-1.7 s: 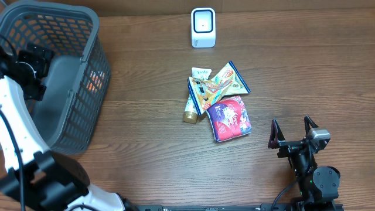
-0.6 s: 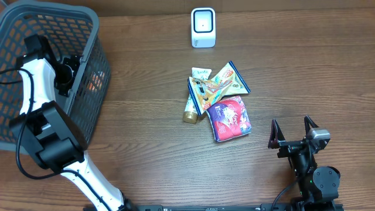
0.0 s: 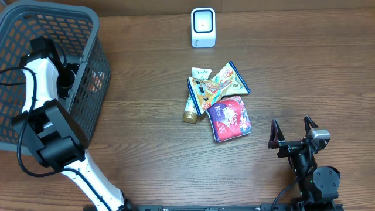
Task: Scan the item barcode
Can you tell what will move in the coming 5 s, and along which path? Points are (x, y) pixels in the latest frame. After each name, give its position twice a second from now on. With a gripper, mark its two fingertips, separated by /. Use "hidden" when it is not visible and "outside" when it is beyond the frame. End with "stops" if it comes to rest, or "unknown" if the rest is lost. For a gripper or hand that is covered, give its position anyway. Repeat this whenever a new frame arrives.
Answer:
small orange tissue pack: (96, 81) (86, 73) (76, 65) (76, 62) (116, 77) (156, 92) (158, 123) (161, 154) (161, 160) stops
robot's left gripper: (84, 97)/(90, 78) (86, 101)/(95, 80) (94, 87)/(94, 87) (42, 52)/(42, 52) (48, 33)/(48, 33) (146, 88)/(147, 88) (180, 123)/(180, 123) (161, 92)/(190, 85) outside outside outside
robot's right gripper: (274, 120)/(305, 117) (274, 120)/(304, 117) (274, 120)/(305, 117) (274, 120)/(305, 117) (274, 120)/(304, 117) (274, 120)/(304, 117) (274, 120)/(304, 117) (274, 120)/(305, 117) (274, 120)/(304, 117) (288, 124)/(321, 123) (272, 100)/(303, 108)

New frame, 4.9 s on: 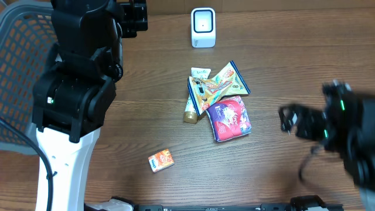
pink and purple soft pack: (229, 118) (229, 118) (229, 118) (229, 118) (226, 119) (228, 120) (257, 125) (295, 120) (294, 98) (262, 105) (254, 110)
robot's left gripper: outside outside outside (82, 1)/outside (82, 2)/(130, 0) (83, 3)/(130, 1) (90, 10)/(135, 8) (111, 18)/(150, 14) (130, 24)/(165, 18) (106, 26)/(140, 17) (81, 31)/(112, 18)
robot's right gripper: (280, 109)/(312, 117) (249, 101)/(270, 111) (243, 119)/(260, 131) (241, 118)/(256, 129) (231, 122)/(241, 131) (236, 128)/(236, 128) (273, 123)/(273, 124) (312, 126)/(312, 126) (296, 109)/(296, 109) (263, 116)/(263, 116) (239, 126)/(243, 124)

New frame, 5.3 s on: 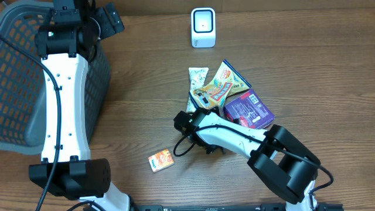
pink and purple soft pack: (249, 113) (249, 113) (249, 113) (249, 113) (249, 113) (249, 113) (248, 113) (247, 113) (252, 122) (254, 117) (245, 108)
robot's left gripper: (83, 31)/(114, 18) (84, 35)/(115, 22) (85, 39)/(116, 26) (86, 42)/(117, 29) (86, 46)/(117, 33) (85, 49)/(116, 36) (84, 52)/(115, 40) stops
robot's right gripper: (217, 144)/(241, 134) (172, 142)/(202, 139) (214, 104)/(241, 120) (266, 108)/(286, 128) (273, 115)/(283, 131) (260, 119)/(266, 132) (246, 119)/(255, 130) (252, 125)/(253, 126) (257, 133)/(258, 134) (261, 129)/(262, 130) (254, 116)/(255, 116)

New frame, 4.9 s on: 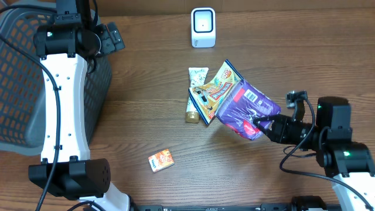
pink and purple soft pack: (248, 110) (236, 104) (223, 96) (218, 92) (226, 78) (244, 26) (244, 2) (230, 1) (217, 4) stops
robot's right gripper: (255, 121)/(256, 121) (249, 110)/(250, 110) (232, 110)/(233, 110) (230, 99)/(231, 99) (236, 101)/(238, 101) (259, 35)/(261, 35) outside (233, 1)/(234, 1) (224, 8)/(225, 7) stops

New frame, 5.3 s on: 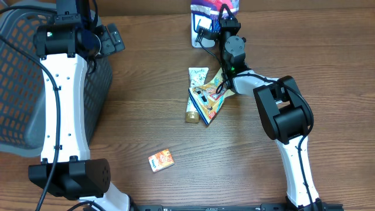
pink and purple soft pack: (214, 5) (241, 3) (268, 1) (334, 18) hidden (374, 91) (359, 90) stops
robot's right gripper: (224, 7)/(225, 6) (224, 4)/(224, 4) (275, 3)/(276, 3) (357, 45)/(358, 45) outside (361, 74)/outside outside outside (302, 39)/(335, 45) (243, 90)/(268, 101) (213, 93)/(236, 104)

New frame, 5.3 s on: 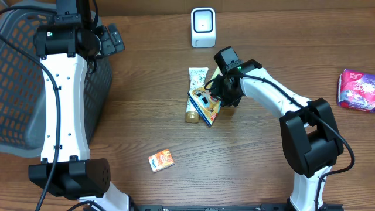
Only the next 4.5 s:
yellow snack bag with blue edges: (214, 94) (206, 104) (193, 118) (207, 116) (215, 115) (216, 115) (216, 115) (216, 115) (216, 116) (218, 119)
robot's right gripper: (215, 96)/(221, 100) (210, 117)/(210, 117) (188, 118)/(188, 118) (207, 121)/(208, 122) (223, 108)/(245, 112) (208, 105)/(230, 98) (200, 143)/(221, 123) (206, 152)/(223, 132) (203, 145)/(218, 126) (216, 130)/(216, 130)

